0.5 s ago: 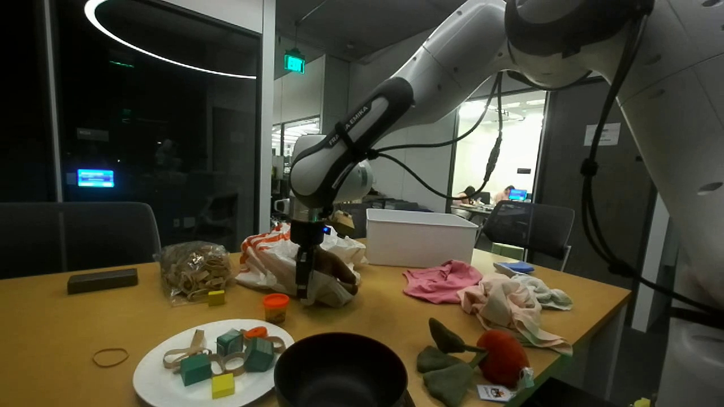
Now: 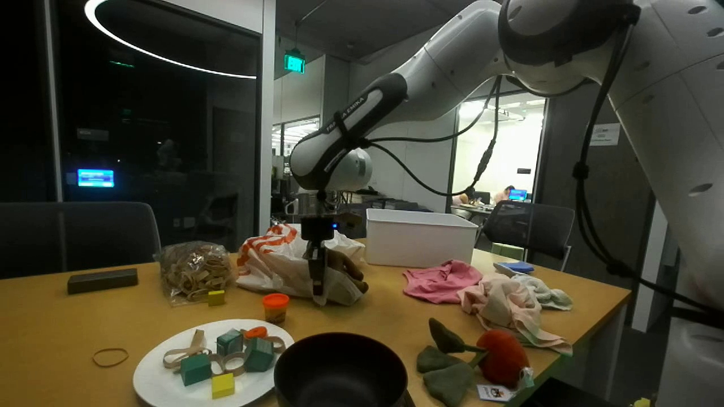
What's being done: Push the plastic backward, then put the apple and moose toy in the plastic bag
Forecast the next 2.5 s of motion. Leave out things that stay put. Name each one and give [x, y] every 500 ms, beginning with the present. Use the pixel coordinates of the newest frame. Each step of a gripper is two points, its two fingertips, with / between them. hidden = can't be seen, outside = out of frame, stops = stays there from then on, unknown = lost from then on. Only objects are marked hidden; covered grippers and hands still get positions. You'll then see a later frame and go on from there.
gripper: [319, 293]/[318, 294] [332, 281]/[332, 281] [326, 260]/[325, 260] [330, 253]/[328, 251] [346, 227]/[337, 223] [356, 227]/[346, 231]

